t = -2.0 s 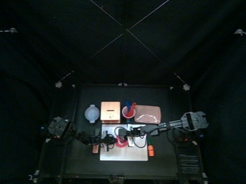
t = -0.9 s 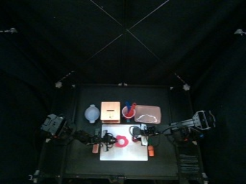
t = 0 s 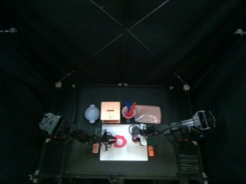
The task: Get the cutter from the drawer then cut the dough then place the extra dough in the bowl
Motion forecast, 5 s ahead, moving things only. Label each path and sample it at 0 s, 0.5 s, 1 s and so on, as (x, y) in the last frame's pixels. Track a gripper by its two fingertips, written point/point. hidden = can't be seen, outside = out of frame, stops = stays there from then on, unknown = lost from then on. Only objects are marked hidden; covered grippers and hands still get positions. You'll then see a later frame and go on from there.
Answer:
left gripper: (117, 141)/(117, 139) (116, 137)/(117, 133) (118, 138)/(116, 135) (118, 139)/(116, 136) (118, 139)/(115, 137) (117, 140)/(115, 138) (117, 142)/(114, 139) (117, 143)/(114, 140) (116, 142)/(114, 139) (115, 141)/(114, 140) (116, 142)/(116, 141)

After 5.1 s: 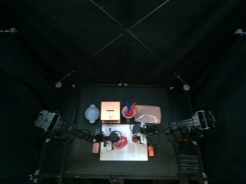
pink dough ring: (121, 141) (116, 129) (105, 118) (97, 112) (96, 112) (95, 113) (95, 113) (94, 114) (94, 114) stops
left gripper: (116, 143)/(116, 141) (115, 129)/(114, 128) (105, 116)/(104, 114) (96, 110)/(96, 109) (95, 111)/(94, 109) (95, 112)/(94, 111) (95, 113)/(94, 111) (95, 113)/(93, 110) (94, 113)/(92, 110) (94, 113)/(92, 110) (93, 111)/(92, 109)
right gripper: (135, 138)/(134, 132) (135, 138)/(134, 132) (135, 138)/(134, 132) (135, 139)/(133, 132) (133, 139)/(132, 132) (131, 138)/(130, 132) stops

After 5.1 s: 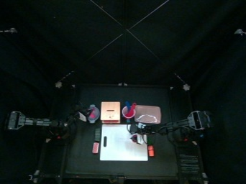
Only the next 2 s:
left gripper: (93, 110)/(92, 109) (94, 111)/(93, 110) (95, 116)/(94, 111) (97, 119)/(96, 113) (100, 119)/(98, 117)
right gripper: (130, 138)/(129, 132) (130, 138)/(129, 132) (129, 138)/(129, 132) (127, 137)/(127, 131) (125, 136)/(125, 131)

